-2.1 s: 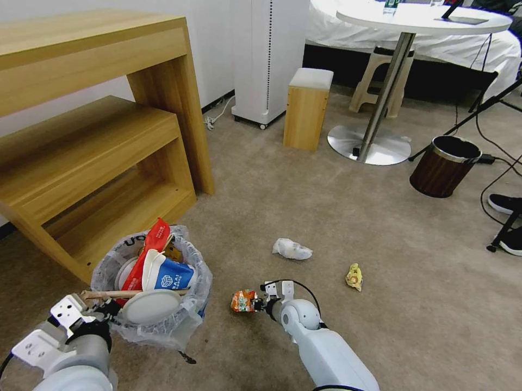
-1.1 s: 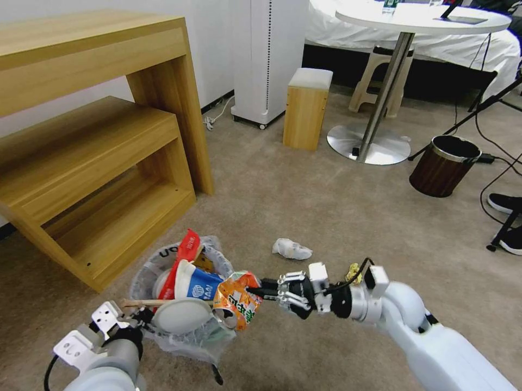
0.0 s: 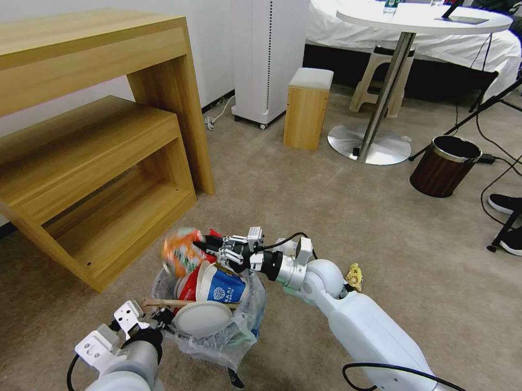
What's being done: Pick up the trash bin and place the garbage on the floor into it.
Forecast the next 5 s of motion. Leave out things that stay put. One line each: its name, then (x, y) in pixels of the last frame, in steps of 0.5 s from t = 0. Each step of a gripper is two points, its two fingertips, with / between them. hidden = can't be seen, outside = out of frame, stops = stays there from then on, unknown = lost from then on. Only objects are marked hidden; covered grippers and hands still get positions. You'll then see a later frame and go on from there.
bag-lined trash bin: (210, 306) (205, 302) (200, 297) (195, 295) (188, 293) (191, 295) (189, 296) stops
crushed orange can: (184, 253) (177, 264) (170, 276) (165, 275) (157, 274) (160, 276) (158, 277) stops
yellow snack wrapper: (354, 277) (354, 277) (354, 277) (354, 277) (354, 277) (343, 298) (344, 306) stops
crumpled white plastic bag: (292, 249) (292, 249) (292, 249) (292, 249) (292, 249) (277, 267) (277, 274) stops
robot's left gripper: (169, 303)/(169, 303) (166, 300)/(166, 300) (160, 299)/(160, 299) (155, 298)/(155, 297) (148, 297)/(148, 297) (150, 299)/(150, 298) (148, 299)/(148, 299) stops
robot's right gripper: (201, 239)/(196, 247) (215, 221)/(202, 245) (324, 174)/(295, 190) (392, 185)/(357, 198) (390, 194)/(357, 208) (391, 195)/(357, 208) (390, 196)/(356, 207) (383, 247)/(352, 255) (348, 294)/(321, 294) (345, 310)/(324, 310) (340, 307)/(333, 307)

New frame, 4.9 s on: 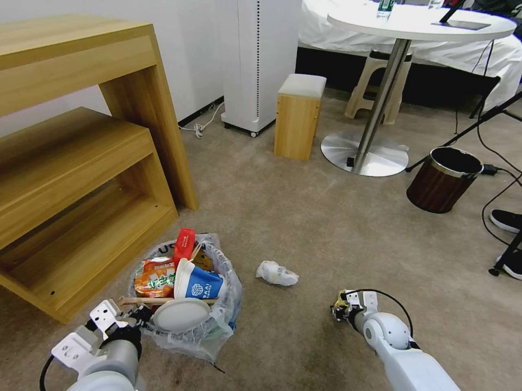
bag-lined trash bin: (186, 296) (188, 296) (196, 299) (201, 301) (201, 300) (197, 299) (194, 296) (190, 292) (184, 293) stops
crushed orange can: (156, 279) (157, 277) (166, 279) (172, 281) (171, 280) (167, 280) (164, 278) (159, 275) (154, 276) stops
yellow snack wrapper: (343, 305) (339, 297) (269, 260) (206, 237) (177, 271) (163, 284) (161, 281) (156, 278) (150, 279) stops
robot's left gripper: (145, 300)/(145, 300) (146, 299)/(147, 299) (156, 303)/(156, 303) (162, 301)/(162, 301) (162, 300)/(162, 300) (157, 301)/(158, 301) (151, 298)/(152, 298) (148, 294)/(149, 294) (139, 299)/(140, 299) stops
robot's right gripper: (342, 307)/(332, 307) (339, 308)/(339, 308) (279, 234)/(279, 234) (201, 260)/(201, 260) (202, 267)/(201, 276) (223, 243)/(215, 267) (322, 214)/(298, 230) (356, 214)/(329, 226) (354, 221)/(326, 229) (321, 248)/(296, 251) (293, 264)/(273, 276)

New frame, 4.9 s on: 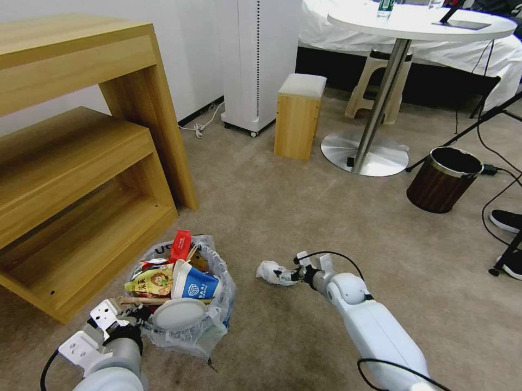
bag-lined trash bin: (184, 296) (185, 294) (186, 295) (194, 299) (202, 303) (210, 305) (218, 307) (208, 301) (199, 296) (194, 295) (194, 295)
crushed orange can: (153, 279) (155, 277) (156, 277) (164, 282) (173, 284) (181, 285) (188, 286) (180, 284) (172, 282) (167, 285) (168, 289)
yellow snack wrapper: (150, 283) (153, 279) (155, 280) (163, 285) (171, 287) (178, 288) (185, 288) (177, 285) (169, 283) (165, 280) (169, 269)
crumpled white plastic bag: (277, 274) (275, 274) (277, 275) (266, 244) (251, 245) (237, 272) (222, 298) (213, 292) (204, 286) (198, 284) (199, 282)
robot's left gripper: (141, 300)/(141, 299) (144, 298)/(144, 297) (145, 298)/(145, 297) (151, 303)/(151, 303) (173, 308)/(174, 307) (177, 306)/(178, 306) (176, 307)/(176, 306) (164, 304)/(165, 303) (161, 301)/(161, 301) (152, 305)/(160, 298) (121, 276)/(153, 260)
robot's right gripper: (295, 263)/(274, 274) (286, 269)/(271, 280) (284, 275)/(280, 279) (263, 247)/(263, 247) (227, 255)/(227, 256) (216, 273)/(216, 282) (235, 260)/(236, 291) (267, 187)/(255, 216) (318, 167)/(300, 194) (312, 181)/(294, 211) (325, 180)/(302, 204)

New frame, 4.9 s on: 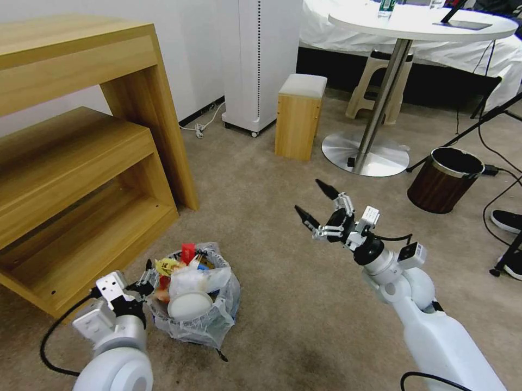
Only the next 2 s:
robot's left gripper: (125, 277)/(153, 262) (102, 233)/(153, 230) (102, 224)/(152, 231) (105, 227)/(155, 233) (105, 227)/(155, 233)
robot's right gripper: (318, 182)/(298, 208) (404, 176)/(364, 187) (490, 185)/(437, 185) (486, 188)/(435, 188) (485, 188)/(434, 188)

